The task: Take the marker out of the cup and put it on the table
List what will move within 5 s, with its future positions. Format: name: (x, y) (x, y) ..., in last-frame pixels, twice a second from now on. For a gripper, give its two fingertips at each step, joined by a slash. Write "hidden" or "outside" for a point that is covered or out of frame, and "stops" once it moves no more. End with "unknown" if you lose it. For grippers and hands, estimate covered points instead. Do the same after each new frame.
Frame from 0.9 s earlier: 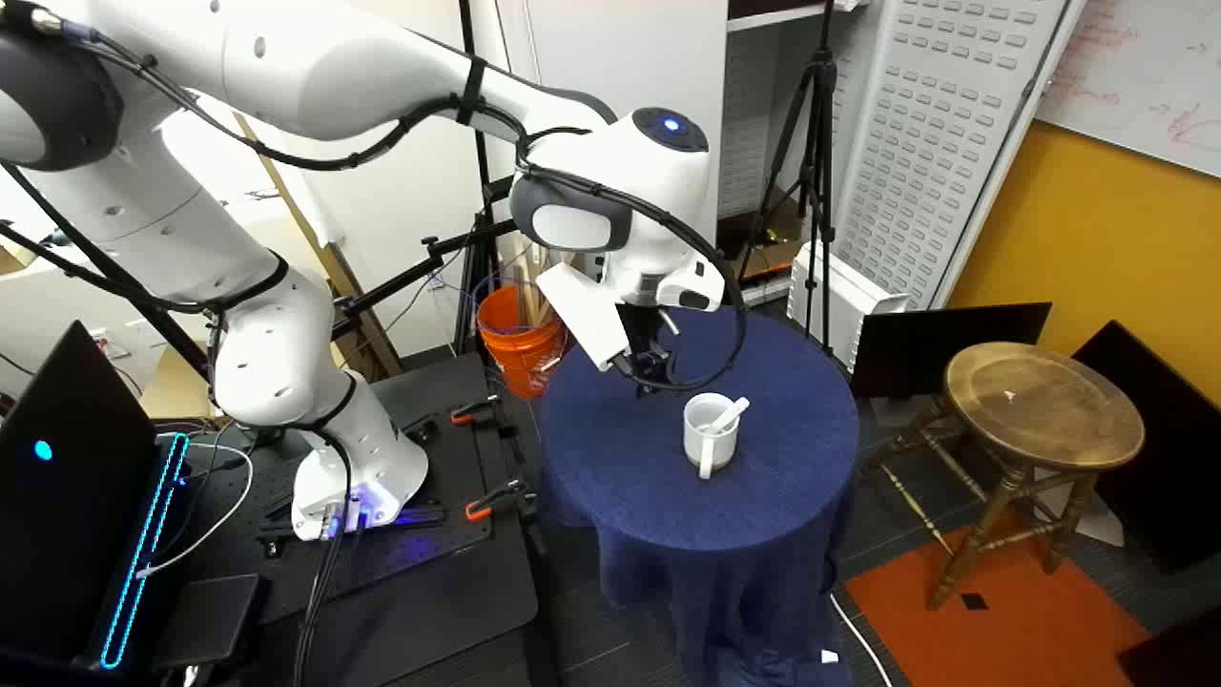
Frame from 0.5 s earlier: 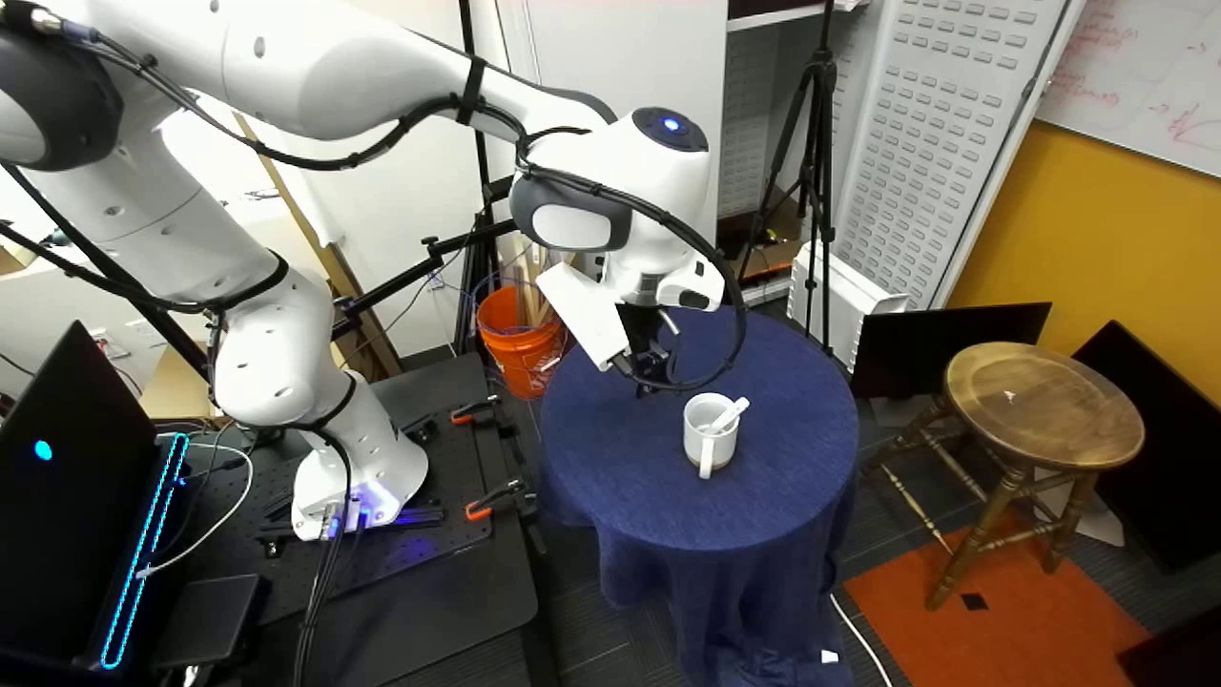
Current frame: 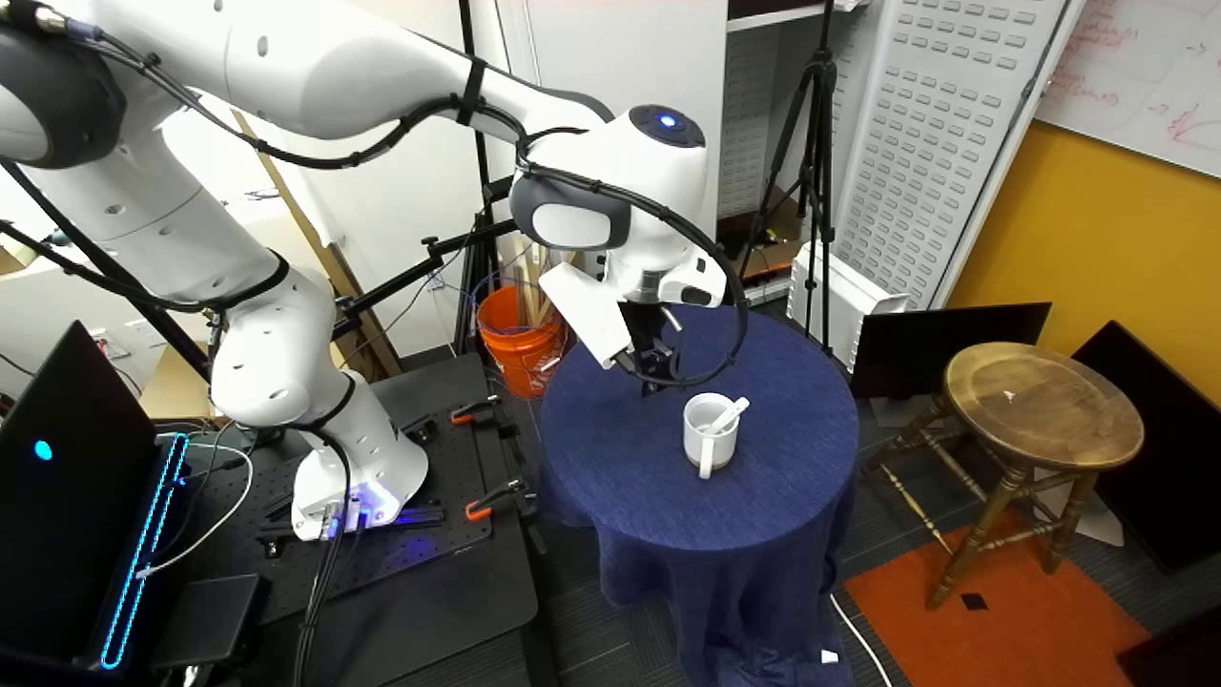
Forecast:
gripper: (649, 392)/(613, 350) (701, 385)/(663, 350) (738, 375)/(708, 338) (749, 388)/(726, 350) (743, 396)/(721, 359) (761, 390)/(739, 352) (762, 412)/(741, 372) (753, 422)/(733, 380) (746, 418)/(735, 395) stops

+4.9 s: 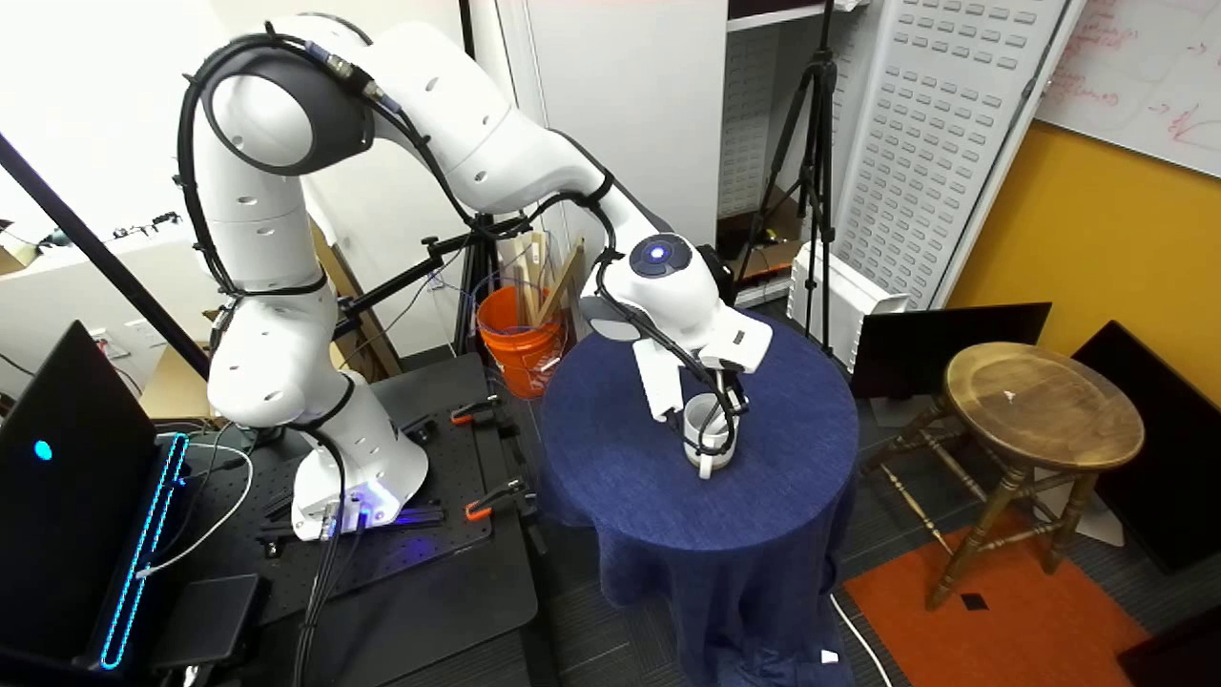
white marker with black cap: (717, 426) (718, 411) (719, 396) (718, 374) (709, 327) (677, 302) (658, 325) (670, 354) (677, 369) (675, 385) (674, 401)
gripper: (743, 413)/(738, 403) (742, 409)/(737, 399) (729, 394)/(724, 385) (734, 353)/(728, 346) (734, 299)/(727, 294) (689, 271)/(682, 266) (672, 306)/(666, 299) (697, 343)/(690, 334) (703, 350)/(696, 343) (696, 348)/(689, 341) (702, 353)/(678, 335)

